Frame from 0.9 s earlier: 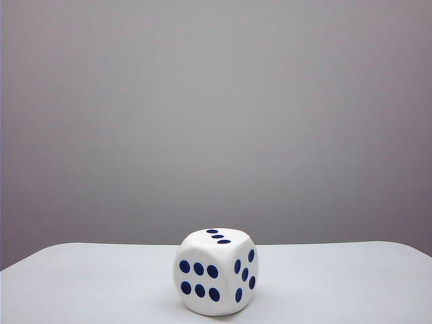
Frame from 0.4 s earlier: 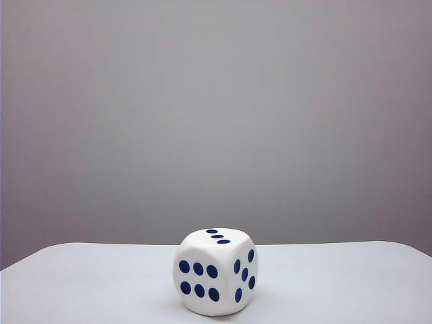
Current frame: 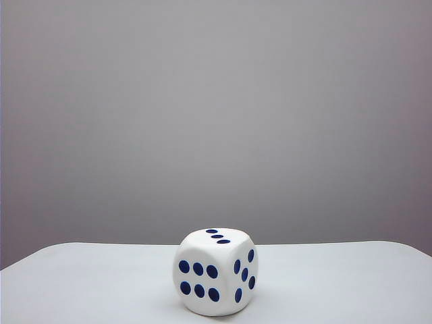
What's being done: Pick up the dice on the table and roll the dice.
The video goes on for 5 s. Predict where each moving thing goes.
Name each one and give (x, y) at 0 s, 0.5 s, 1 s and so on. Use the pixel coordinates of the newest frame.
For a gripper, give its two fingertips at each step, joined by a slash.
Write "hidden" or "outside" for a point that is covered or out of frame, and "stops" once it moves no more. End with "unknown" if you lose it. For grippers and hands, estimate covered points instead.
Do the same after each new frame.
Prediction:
white die with blue dots: (215, 271) (215, 271) (215, 271) (215, 271) (215, 271) (209, 269) (231, 200) (255, 157) (284, 110) hidden hidden
robot's left gripper: outside (5, 119)/(5, 119) (58, 112)/(58, 112) (66, 142)/(66, 142) (72, 136)/(72, 136) (73, 137)/(73, 137) (84, 126)/(84, 126) (122, 77)/(122, 77) (122, 77)/(122, 77) (123, 77)/(123, 77) (128, 73)/(128, 73)
robot's right gripper: outside outside (329, 128)/(330, 128) (245, 177)/(296, 204) (225, 221)/(274, 248) (220, 251)/(231, 257) (240, 179)/(247, 183) (269, 159)/(276, 162) outside outside outside

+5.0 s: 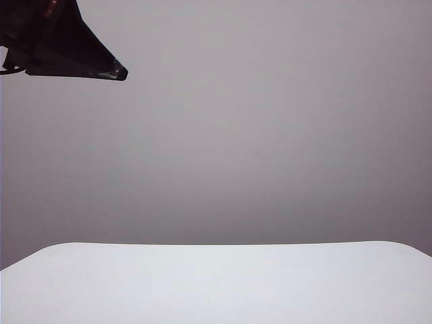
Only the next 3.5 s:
robot's left gripper: (128, 73)/(128, 73) (142, 48)/(142, 48) (134, 45)/(134, 45) (71, 25)/(71, 25) (10, 53)/(10, 53) outside outside outside

